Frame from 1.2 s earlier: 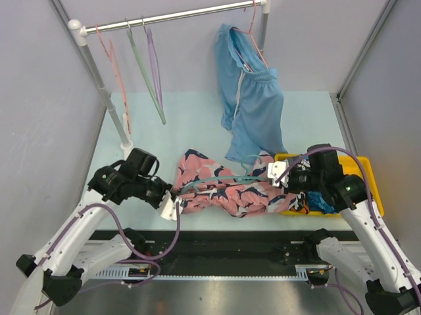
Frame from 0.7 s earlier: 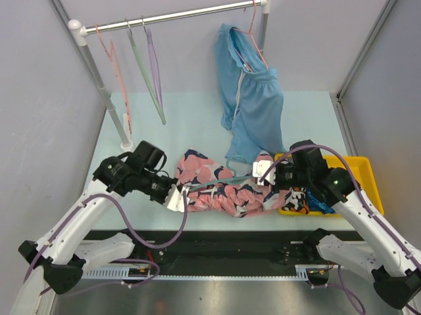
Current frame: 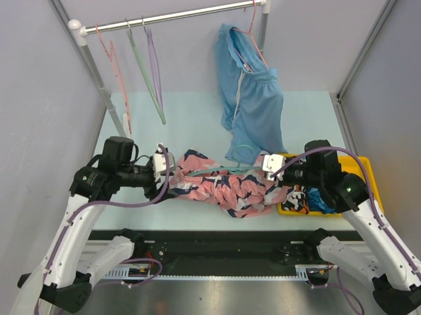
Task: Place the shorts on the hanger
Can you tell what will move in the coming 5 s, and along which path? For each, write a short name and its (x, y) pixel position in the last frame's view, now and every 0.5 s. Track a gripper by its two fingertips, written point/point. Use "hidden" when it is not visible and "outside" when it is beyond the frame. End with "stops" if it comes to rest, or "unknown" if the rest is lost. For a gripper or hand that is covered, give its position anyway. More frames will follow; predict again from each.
pink patterned shorts: (229, 186) (230, 187) (224, 188) (220, 163) (208, 140) (204, 102) (204, 95) (206, 100) (211, 102) (215, 101) (217, 100)
teal hanger: (230, 169) (227, 168) (223, 166) (206, 121) (186, 98) (187, 53) (194, 34) (204, 30) (219, 31) (227, 33) (233, 35)
robot's left gripper: (174, 175)/(178, 194) (194, 185)/(195, 193) (188, 185)/(188, 187) (180, 149)/(181, 151) (169, 134)/(172, 135) (178, 97)/(181, 98) (187, 74)/(190, 74) (198, 70)/(201, 70) (212, 71)/(215, 71) (227, 71)/(233, 72) (202, 67)/(232, 72)
robot's right gripper: (266, 170)/(266, 169) (261, 170)/(261, 169) (262, 175)/(265, 159) (268, 153)/(284, 129) (264, 129)/(280, 116) (268, 126)/(285, 113) (271, 126)/(290, 114) (276, 126)/(295, 115) (280, 127)/(299, 117) stops

